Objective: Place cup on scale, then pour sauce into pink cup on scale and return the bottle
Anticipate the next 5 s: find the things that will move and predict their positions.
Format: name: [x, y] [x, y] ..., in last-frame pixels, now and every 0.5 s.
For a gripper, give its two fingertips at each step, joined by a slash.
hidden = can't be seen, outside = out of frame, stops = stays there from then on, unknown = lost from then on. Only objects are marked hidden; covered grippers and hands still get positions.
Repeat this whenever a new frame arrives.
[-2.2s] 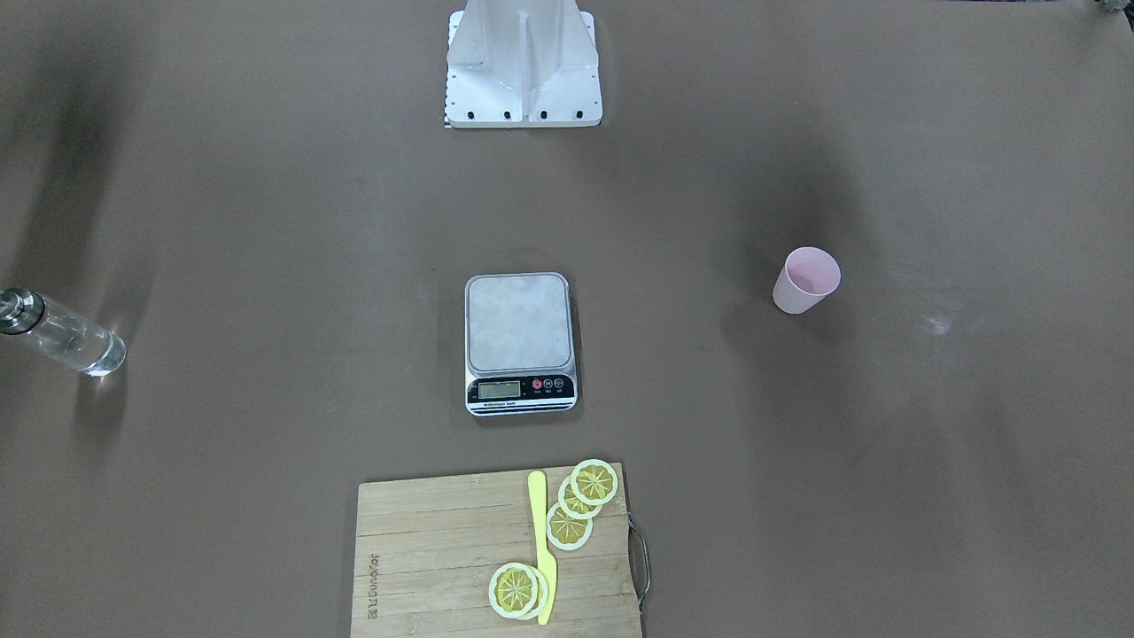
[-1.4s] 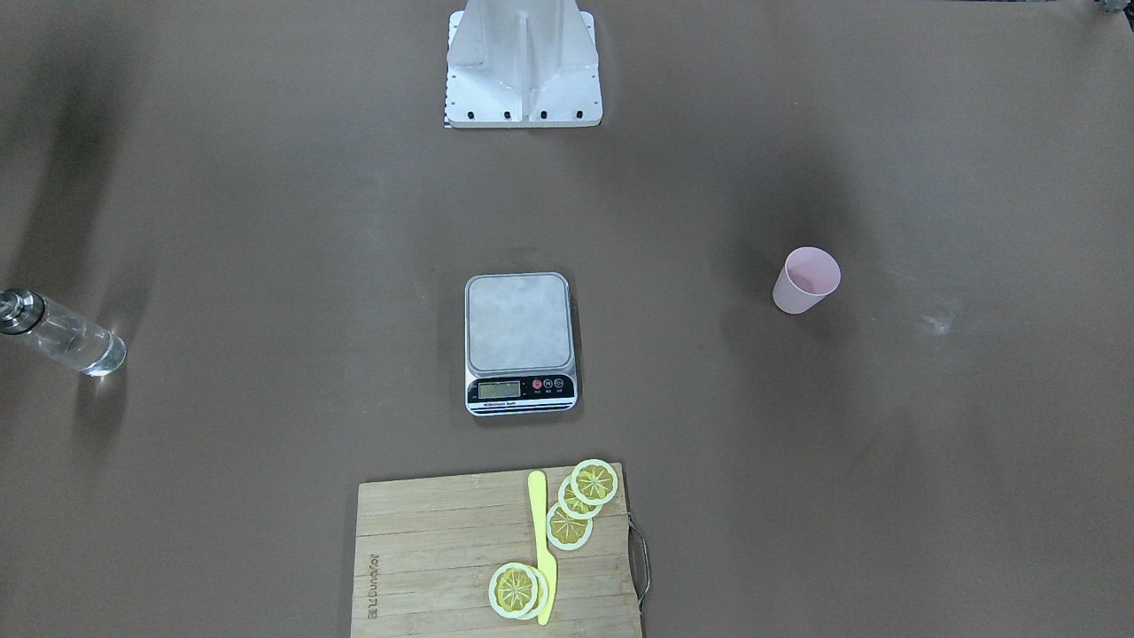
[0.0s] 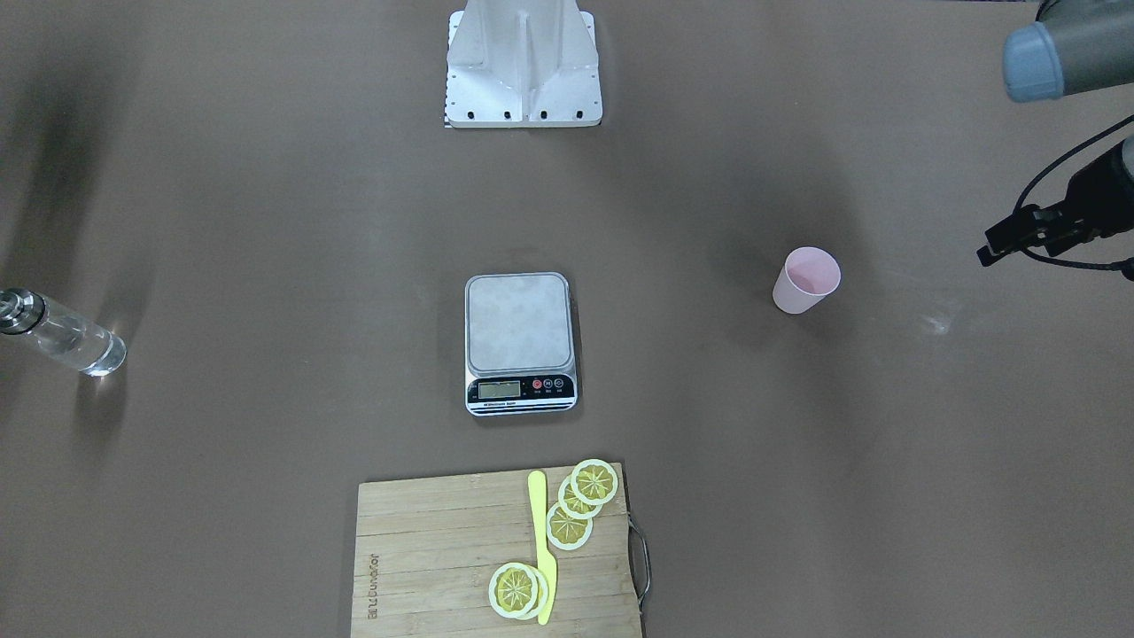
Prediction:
robot's left gripper: [1047, 252]/[983, 260] [994, 257]/[932, 271] [966, 261]/[907, 276] [925, 254]/[869, 271] [889, 250]/[835, 267] [888, 251]/[835, 265] [884, 250]/[833, 265] [874, 250]/[824, 265] [867, 251]/[819, 264] [855, 252]/[814, 263] [847, 255]/[811, 266]
robot's right gripper: outside outside outside outside outside outside outside outside [21, 281]/outside [35, 284]/outside [51, 294]/outside

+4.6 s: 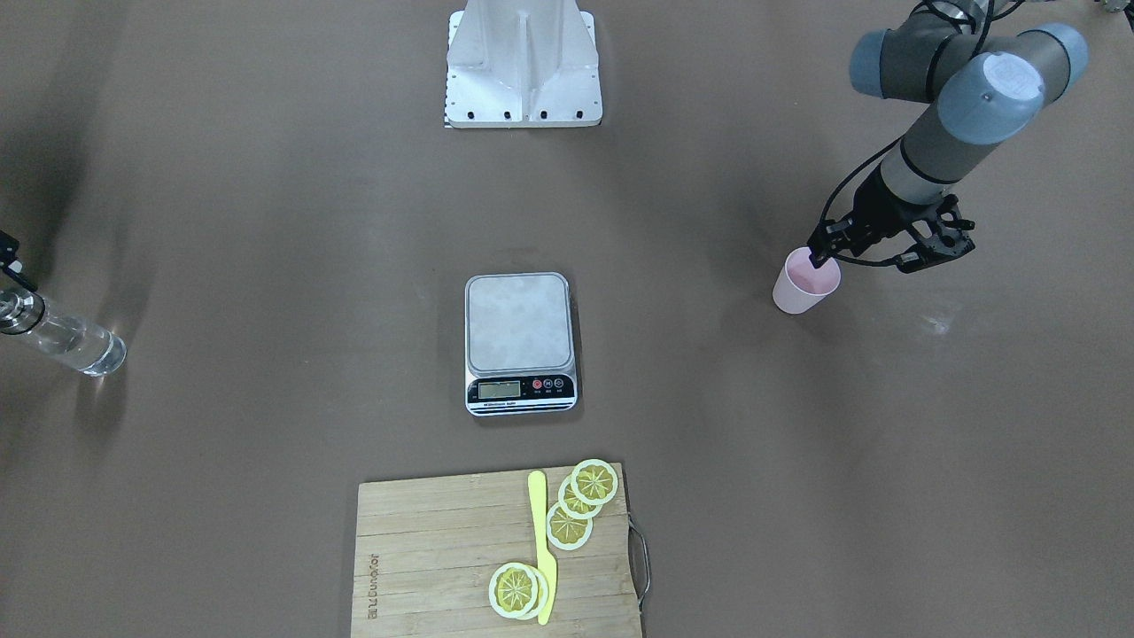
pink plastic cup: [806, 280] [806, 280] [806, 280] [806, 280] [805, 280] [790, 275] [772, 271] [730, 274] [688, 276] [620, 282] [582, 289]
robot's left gripper: [853, 252]/[814, 263] [847, 256]/[810, 266] [847, 259]/[812, 269] [842, 267]/[814, 275] [832, 270]/[820, 273] [823, 271]/[822, 272] [794, 261]/[793, 262] [761, 258]/[760, 259] [716, 262]/[714, 262] [645, 272]/[644, 273] [571, 272]/[570, 273]
robot's right gripper: [39, 286]/outside [53, 296]/outside [66, 300]/[4, 348] [87, 292]/[30, 341] [103, 298]/[46, 345] [106, 300]/[48, 348] [102, 305]/[44, 352] [93, 316]/[45, 353] [94, 321]/[47, 358] [98, 330]/[50, 366] [98, 332]/[55, 366]

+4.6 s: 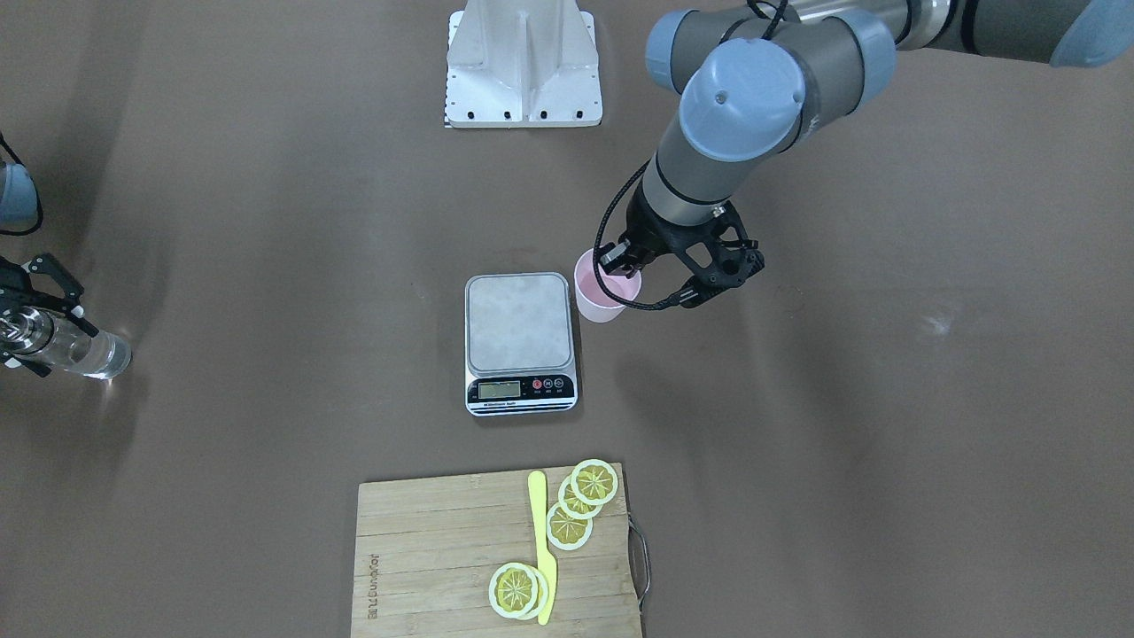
pink plastic cup: [606, 284] [575, 290] [545, 297] [514, 304] [506, 308] stops
clear glass bottle with metal spout: [67, 342] [77, 344] [87, 345] [97, 347] [151, 325] [198, 314] [242, 307] [280, 300] [304, 294] [328, 289] [359, 295]
robot's left gripper: [630, 270]/[628, 270] [562, 277]/[560, 278] [543, 295]/[542, 295] [534, 292]/[533, 292] [528, 290]/[527, 290] [525, 290]/[523, 291] [543, 280]/[512, 296] [576, 263]/[520, 285] [656, 239]/[595, 258] [775, 243]/[707, 255] [927, 264]/[852, 272]
robot's right gripper: [98, 331]/[52, 366] [100, 331]/[57, 365] [108, 334]/[65, 370] [133, 339]/[86, 375] [189, 321]/[140, 356] [245, 306]/[202, 339] [296, 297]/[255, 330] [317, 300]/[278, 331] [340, 295]/[303, 324] [362, 290]/[326, 318] [393, 300]/[361, 327]

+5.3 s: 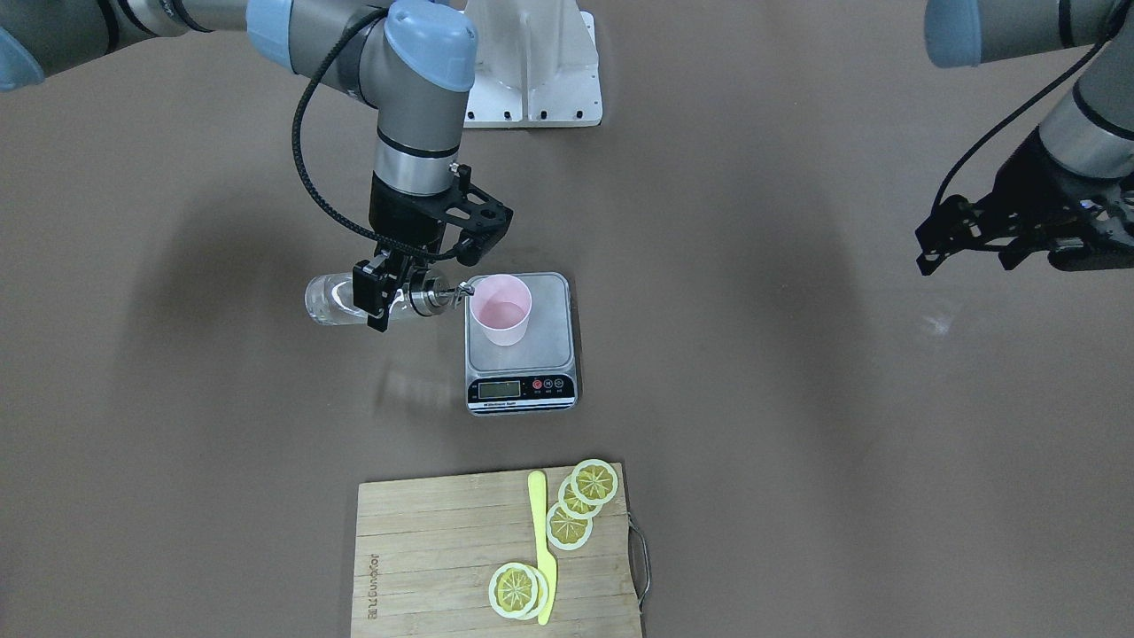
clear glass bottle with metal spout: [377, 298] [377, 272] [372, 268] [365, 266] [367, 274] [372, 286] [377, 288] [383, 279] [390, 272] [393, 266] [388, 263]
robot's left gripper: [999, 265]/[923, 269] [1085, 264]/[1008, 263] outside/[1071, 255] outside/[1124, 243] outside outside outside/[1129, 232] outside/[1130, 231] outside outside outside
robot's right gripper: [407, 300]/[378, 327] [406, 280]/[380, 305] [392, 262]/[369, 284] [388, 263]/[366, 286] [398, 286]/[375, 308] [400, 297]/[377, 320] [398, 295]/[376, 319] [398, 284]/[377, 308] [401, 276]/[383, 299] stops

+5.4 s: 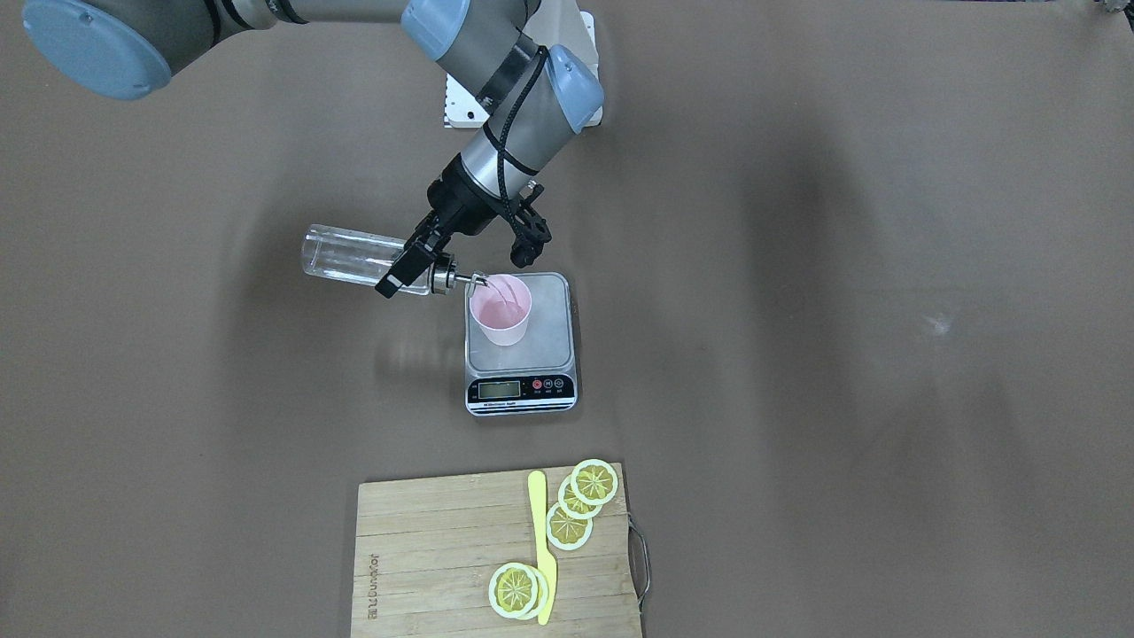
clear glass bottle with metal spout: [383, 260] [376, 259] [369, 258] [330, 271] [278, 288] [200, 309] [141, 316] [90, 317] [47, 318] [41, 323] [36, 328]
robot's right gripper: [398, 269]/[383, 292] [396, 268]/[380, 290] [393, 265]/[372, 286] [371, 268]/[340, 291] [322, 292]/[280, 320] [247, 307]/[200, 339] [157, 330]/[107, 366] [97, 321]/[48, 358] [83, 306]/[35, 343] [73, 304]/[28, 341] [63, 311]/[18, 347]

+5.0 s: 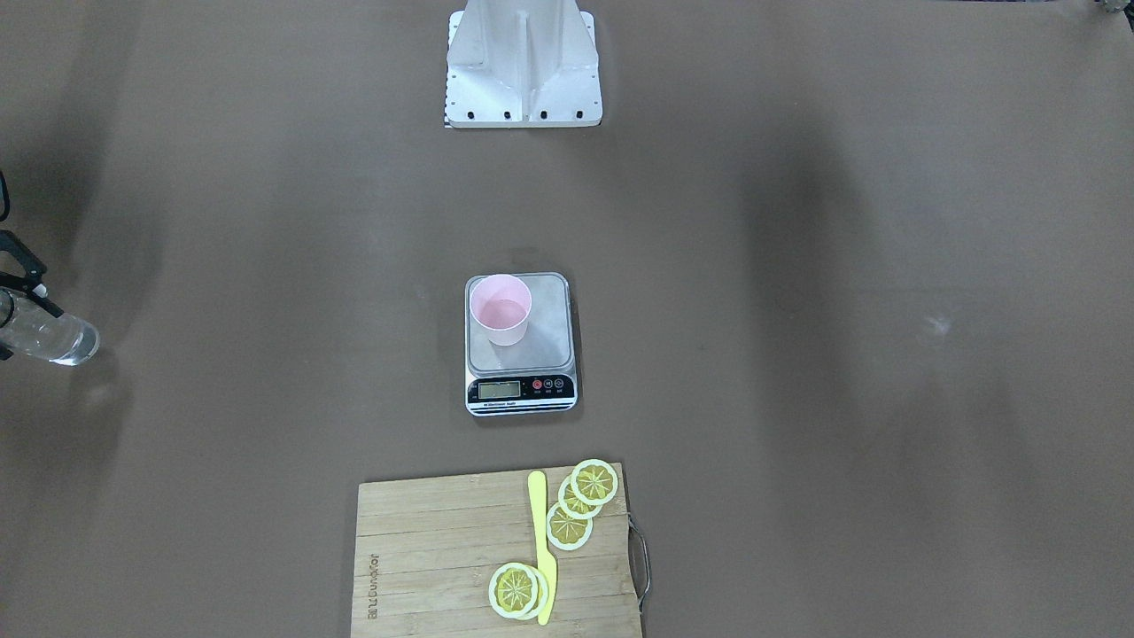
clear glass bottle with metal spout: [35, 328] [40, 333] [50, 334] [60, 335] [64, 335] stops
robot's right gripper: [63, 312]/[17, 348] [66, 320]/[20, 354] [83, 323]/[38, 357] [92, 324]/[48, 359] [95, 320]/[44, 360] [99, 306]/[39, 356] [88, 291]/[32, 341] [43, 277]/outside outside outside outside

